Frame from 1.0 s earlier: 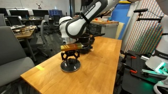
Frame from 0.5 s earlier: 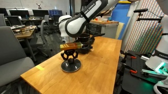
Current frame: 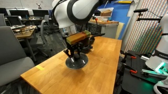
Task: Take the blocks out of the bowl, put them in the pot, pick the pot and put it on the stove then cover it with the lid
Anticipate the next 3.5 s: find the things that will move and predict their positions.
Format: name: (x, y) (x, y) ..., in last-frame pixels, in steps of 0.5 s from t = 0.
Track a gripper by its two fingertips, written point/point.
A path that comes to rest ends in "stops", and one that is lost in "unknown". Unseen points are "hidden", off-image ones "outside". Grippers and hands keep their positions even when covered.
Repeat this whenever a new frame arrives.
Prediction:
glass pot lid with black knob: (77, 61) (78, 42) (83, 30) (89, 27) (87, 31) (83, 33) (82, 34) (82, 35)
gripper: (79, 58)/(75, 60) (80, 37)/(77, 39) (86, 28)/(84, 28) (91, 26)/(90, 26) (89, 29)/(88, 30) (86, 32)/(84, 32) (83, 32)/(82, 33) (83, 33)/(82, 34)

